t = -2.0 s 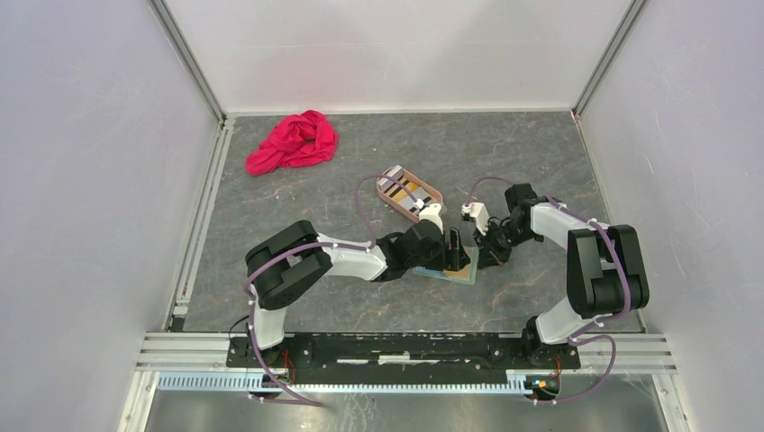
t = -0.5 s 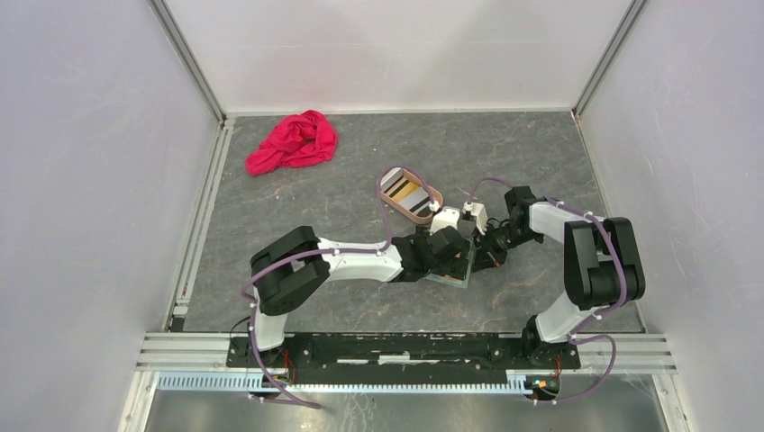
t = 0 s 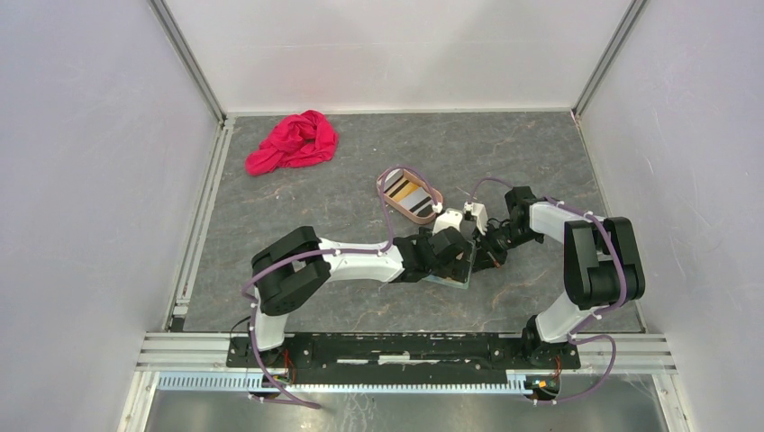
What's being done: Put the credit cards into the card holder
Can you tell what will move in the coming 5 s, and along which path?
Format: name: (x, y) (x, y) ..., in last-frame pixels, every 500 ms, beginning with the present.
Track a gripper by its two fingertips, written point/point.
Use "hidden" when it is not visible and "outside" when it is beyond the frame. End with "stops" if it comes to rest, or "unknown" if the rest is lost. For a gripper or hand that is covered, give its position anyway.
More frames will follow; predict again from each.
robot's left gripper: (436, 261)/(466, 270) (446, 264)/(475, 273) (450, 263)/(478, 272) (451, 252)/(476, 260) (379, 166)/(403, 168) (368, 135)/(392, 139) (379, 147)/(404, 162) (377, 133)/(403, 150) (380, 150)/(401, 165) (386, 162)/(402, 175) (385, 168)/(397, 179)
robot's right gripper: (472, 269)/(472, 269) (472, 272)/(472, 272) (475, 271)/(475, 271) (488, 245)/(490, 241) (468, 223)/(473, 198) (434, 185)/(433, 157) (431, 192)/(433, 176) (462, 212)/(466, 199) stops

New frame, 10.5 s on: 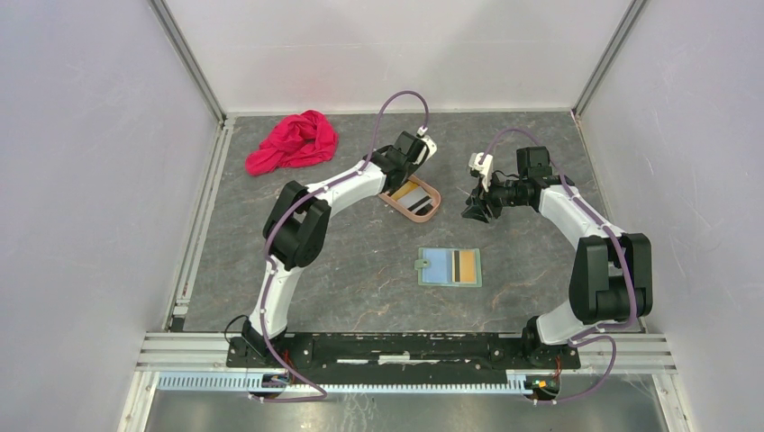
white card with black stripe: hidden hidden hidden hidden hidden hidden (405, 172) (409, 184) (417, 201) (425, 207) (431, 213)
robot's left gripper: (387, 173)/(389, 175) (389, 173)/(389, 173) (390, 173)/(390, 173) (391, 175)/(391, 175) (393, 177)/(393, 177) (395, 172)/(395, 172) (399, 167)/(399, 167) (410, 181)/(410, 181) (410, 198)/(410, 198) (414, 202)/(414, 202) (422, 209)/(422, 209)
robot's right gripper: (463, 214)/(467, 202) (463, 214)/(467, 202) (463, 214)/(466, 202) (463, 214)/(466, 203) (463, 214)/(467, 203) (463, 214)/(467, 203) (463, 214)/(466, 203) (456, 212)/(459, 198) (448, 232)/(451, 218) (441, 225)/(442, 215) (439, 221)/(440, 216)

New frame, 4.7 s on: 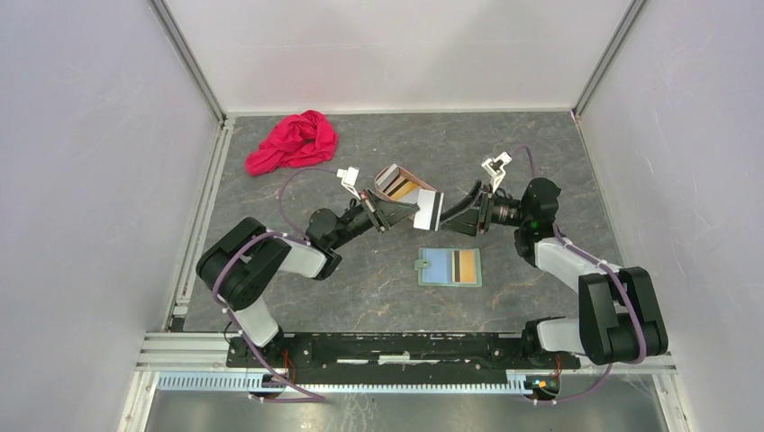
white card with black stripe: (429, 210) (433, 215) (434, 219) (444, 226) (455, 246) (460, 259) (462, 261) (461, 263) (460, 264) stops
robot's left gripper: (418, 206)/(418, 206) (424, 211)/(424, 211) (424, 210)/(425, 210) (394, 198)/(411, 208) (404, 238)/(425, 245) (402, 251)/(423, 256) (408, 254)/(429, 259) (412, 257)/(429, 261) (415, 258)/(430, 262) stops
robot's right gripper: (439, 224)/(440, 216) (439, 220)/(439, 218) (439, 221)/(439, 221) (450, 223)/(450, 223) (463, 255)/(463, 255) (465, 266)/(465, 266) (467, 263)/(467, 263) (466, 265)/(466, 265) (465, 266)/(465, 266) stops

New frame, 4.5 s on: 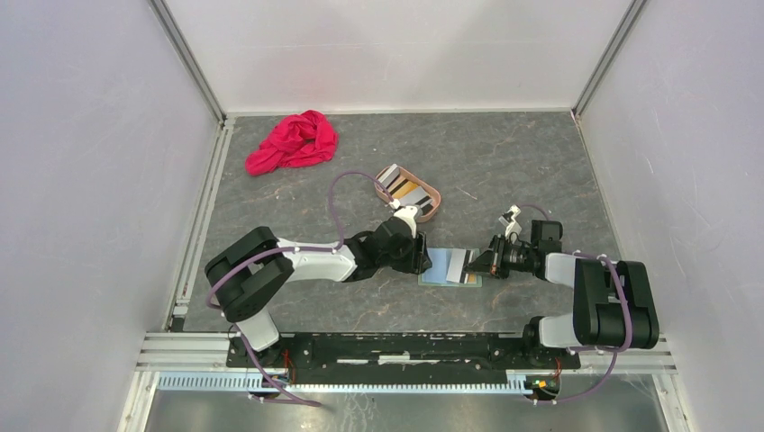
white card with black stripe: (460, 266) (457, 267) (456, 267) (455, 267) (453, 268) (450, 268) (448, 268) stops
robot's right gripper: (464, 268)/(464, 268) (462, 270)/(462, 270) (461, 268)/(461, 268) (461, 271)/(461, 271) (459, 270)/(459, 270) (455, 270)/(455, 270) (452, 271)/(452, 271) (451, 268)/(454, 270) (449, 268)/(455, 268) (443, 271)/(451, 268) (439, 277)/(448, 267)

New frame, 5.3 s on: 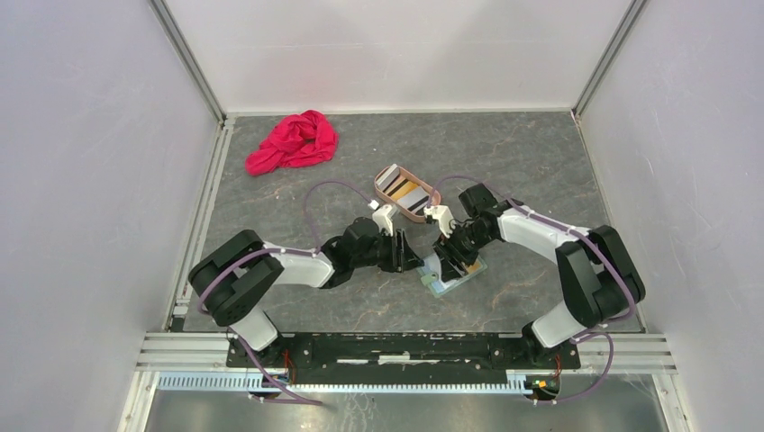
green card holder: (451, 271) (450, 271) (449, 273) (447, 275) (446, 277) (445, 281) stops
white card with black stripe: (445, 273) (444, 274) (443, 276) (441, 278) (441, 280) (438, 283) (433, 289) stops
robot's left gripper: (414, 261)/(423, 263) (414, 251)/(422, 253) (399, 240)/(411, 245) (399, 243)/(410, 247) (399, 245)/(411, 249) (399, 246)/(411, 250) (399, 247)/(411, 251) (398, 254)/(410, 257) (412, 270)/(432, 277) (388, 267)/(423, 280) (380, 263)/(415, 273)
robot's right gripper: (443, 278)/(451, 264) (446, 272)/(451, 256) (454, 249)/(454, 249) (453, 258)/(453, 258) (446, 266)/(446, 266) (443, 273)/(443, 273) (440, 284)/(440, 284) (444, 264)/(444, 263) (443, 250)/(444, 238) (456, 249)/(459, 239) (463, 244)/(466, 233)

